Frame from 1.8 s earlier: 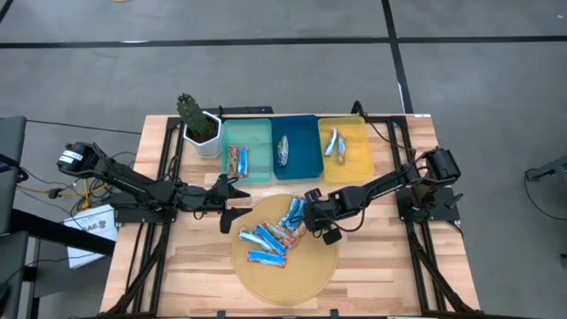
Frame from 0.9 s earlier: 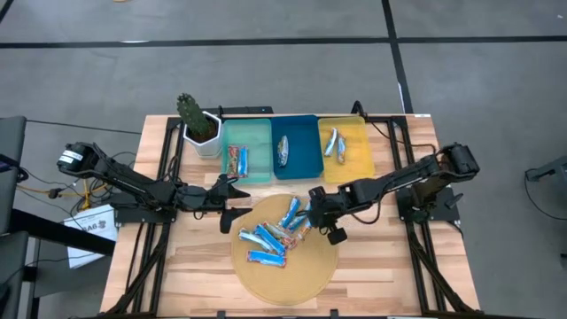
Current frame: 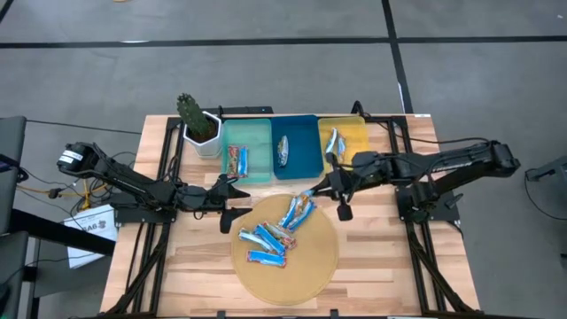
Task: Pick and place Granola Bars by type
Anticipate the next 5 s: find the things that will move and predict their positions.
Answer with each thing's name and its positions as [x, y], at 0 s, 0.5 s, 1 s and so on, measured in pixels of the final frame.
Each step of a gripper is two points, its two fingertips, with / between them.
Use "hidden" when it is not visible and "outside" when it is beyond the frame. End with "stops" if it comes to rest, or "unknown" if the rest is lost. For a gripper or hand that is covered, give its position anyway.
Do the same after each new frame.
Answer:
orange-wrapped granola bar: [304, 198] [302, 171] [321, 116] [338, 99] [348, 113] [350, 129] hidden hidden hidden [351, 148] [351, 148]
robot's right gripper: [309, 194]/[309, 194] [307, 170]/[307, 170] [329, 122]/[329, 122] [345, 108]/[345, 108] [352, 125]/[353, 125] [354, 145]/[354, 145] [350, 156]/[351, 156] [345, 152]/[352, 153] [324, 136]/[331, 134] [307, 169]/[310, 161] [308, 202]/[307, 193]

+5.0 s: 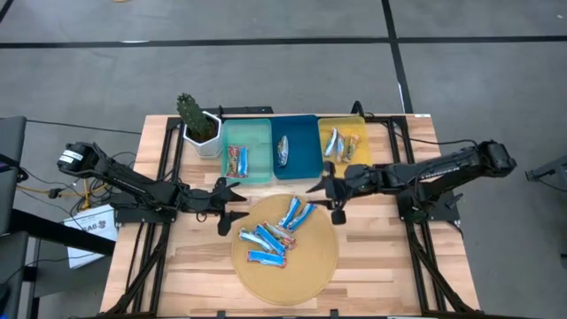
blue granola bar: [302, 215] [302, 215] [301, 216] [300, 217] [299, 218] [297, 218] [296, 218] [294, 212] [291, 205] [288, 195] [295, 164]
robot's right gripper: [308, 202]/[307, 193] [314, 209]/[312, 200] [314, 215]/[311, 206] [310, 221]/[306, 212] [307, 223]/[302, 215] [305, 217]/[304, 215] [305, 217]/[304, 217] [299, 215]/[299, 215] [293, 206]/[293, 206] [288, 197]/[288, 197] [285, 148]/[285, 147]

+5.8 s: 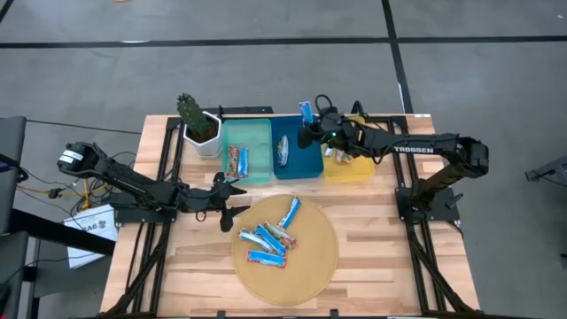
blue granola bar: [307, 114] [302, 125] [293, 138] [291, 143] [290, 152] stops
robot's right gripper: [305, 123]/[305, 123] [298, 134]/[298, 134] [288, 144]/[288, 144] [288, 144]/[291, 144] [286, 146]/[290, 145] [277, 159]/[279, 155] [287, 203]/[286, 197] [292, 213]/[290, 207] [292, 211]/[290, 205] [300, 214]/[293, 201] [301, 217]/[293, 207]

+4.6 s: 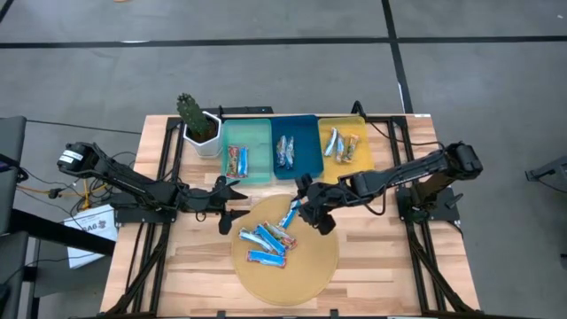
blue and white granola bar: [290, 213] [289, 215] [287, 216] [287, 216] [286, 214] [284, 211] [283, 208] [293, 194] [296, 177] [299, 136] [321, 99]
robot's right gripper: [300, 214]/[293, 201] [301, 218]/[293, 207] [293, 215]/[285, 205] [293, 212]/[290, 208] [292, 211]/[292, 211] [290, 214]/[290, 214] [289, 204]/[289, 204] [301, 189]/[301, 189] [302, 184]/[302, 184] [306, 136]/[306, 136] [329, 100]/[329, 100]

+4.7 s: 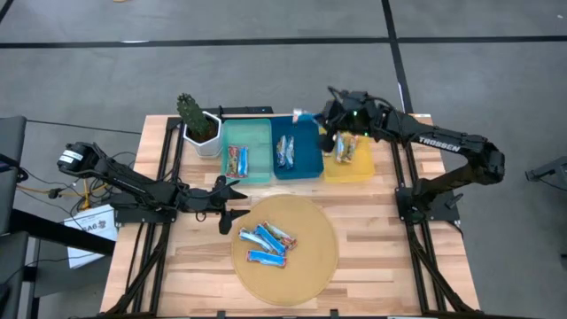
blue and white granola bar: [306, 116] [330, 88] [332, 90] [342, 102] [353, 114] [353, 117] [348, 139] [348, 144] stops
robot's right gripper: [313, 119]/[313, 119] [337, 95]/[337, 95] [340, 96]/[340, 96] [351, 110]/[351, 110] [361, 122]/[361, 122] [361, 125]/[361, 125] [351, 140]/[351, 140] [349, 142]/[349, 142] stops

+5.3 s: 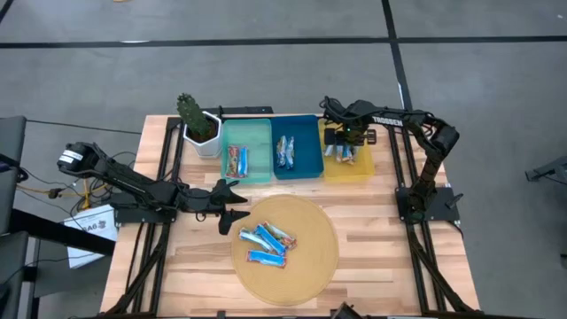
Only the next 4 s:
robot's left gripper: [248, 202]/[250, 213] [248, 202]/[250, 213] [248, 201]/[250, 213] [248, 201]/[250, 213] [248, 201]/[250, 213] [248, 202]/[250, 214] [246, 202]/[248, 214] [240, 223]/[238, 236] [238, 224]/[236, 238]
robot's right gripper: [344, 145]/[352, 146] [337, 148]/[347, 146] [328, 149]/[335, 143] [319, 171]/[320, 160] [313, 194]/[313, 185] [295, 222]/[294, 213] [276, 229]/[276, 221] [283, 228]/[282, 220] [283, 226]/[282, 219]

